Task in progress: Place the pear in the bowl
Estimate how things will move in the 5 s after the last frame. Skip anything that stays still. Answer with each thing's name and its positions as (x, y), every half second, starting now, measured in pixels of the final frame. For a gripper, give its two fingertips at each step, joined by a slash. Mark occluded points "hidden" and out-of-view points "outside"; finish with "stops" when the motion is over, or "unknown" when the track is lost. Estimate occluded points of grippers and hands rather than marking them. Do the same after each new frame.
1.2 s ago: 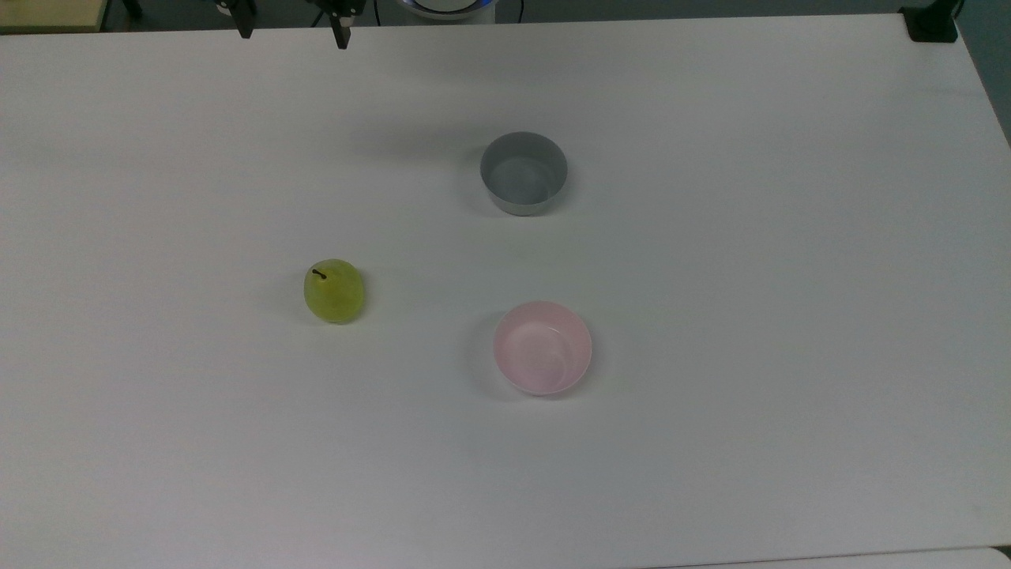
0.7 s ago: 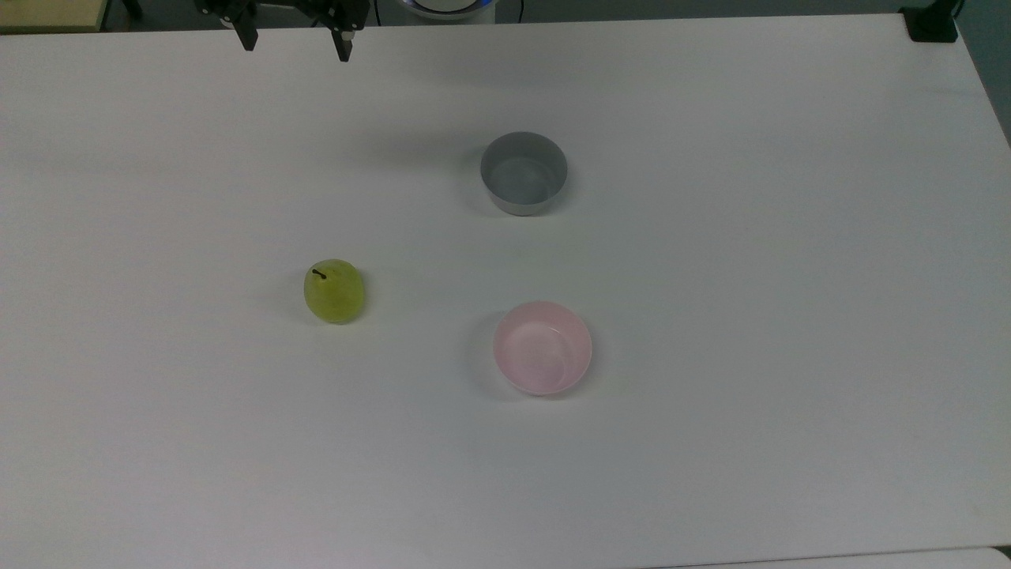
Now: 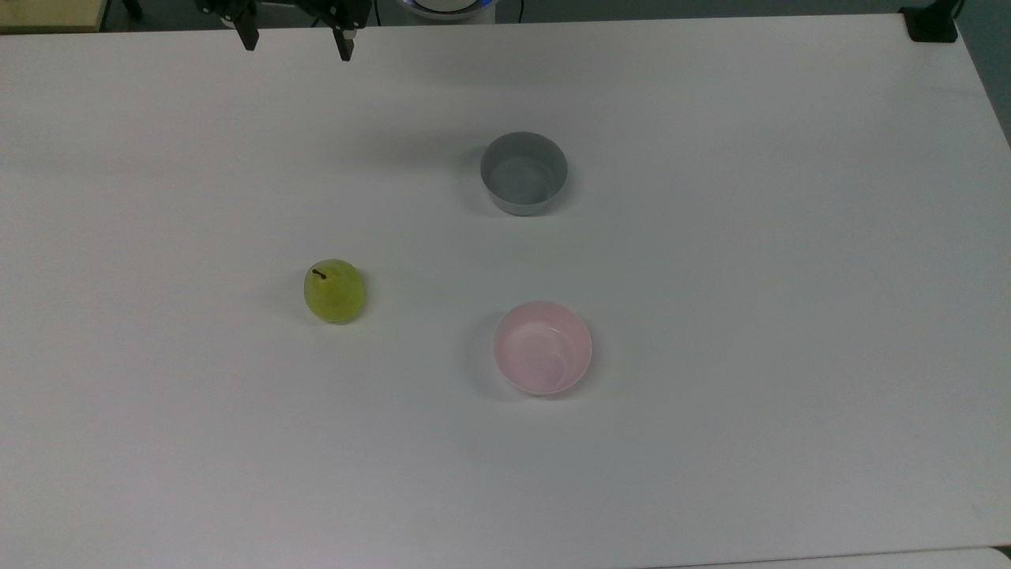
green pear: (335, 291) (335, 291) (335, 291) (335, 291) (335, 291) (335, 291) (334, 292) (333, 294) (321, 276) (278, 188) (359, 181)
gripper: (258, 47)/(344, 56) (265, 48)/(352, 57) (259, 54)/(346, 62) (253, 98)/(339, 108) (263, 186)/(344, 191) (286, 258)/(361, 258) (291, 286)/(364, 285) (303, 296)/(356, 294) (294, 285)/(348, 284) (229, 165)/(294, 170) (343, 184)/(406, 180)

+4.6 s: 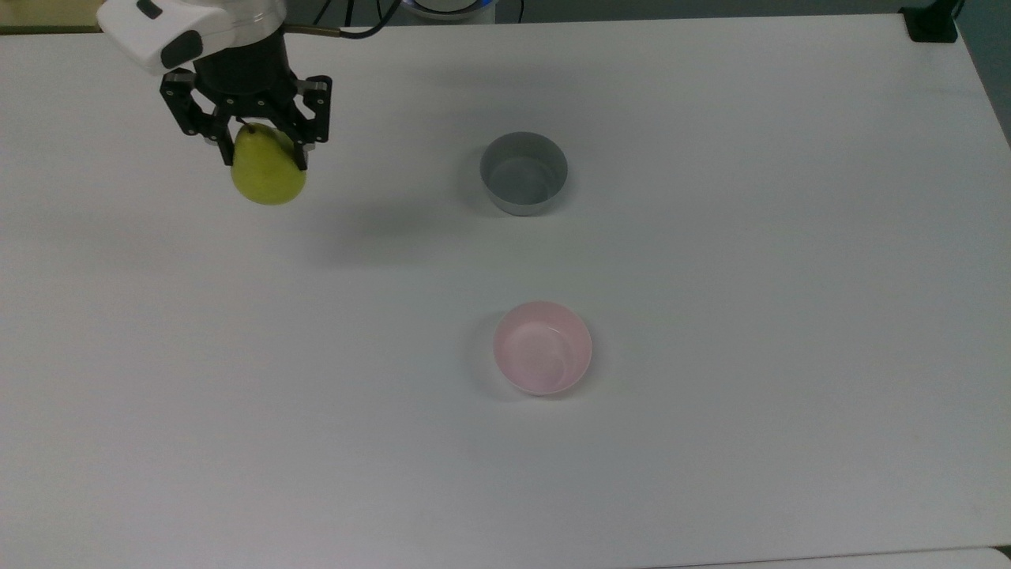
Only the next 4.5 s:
green pear: (267, 164) (388, 186) (467, 234) (513, 292) (536, 326) (544, 353) stops
gripper: (236, 161)/(300, 165) (368, 186)/(431, 181) (447, 240)/(510, 232) (487, 294)/(545, 287) (520, 337)/(572, 331) (516, 345)/(575, 338) (500, 342)/(576, 336) (422, 263)/(509, 265) (291, 130)/(377, 140) (284, 87)/(368, 96)

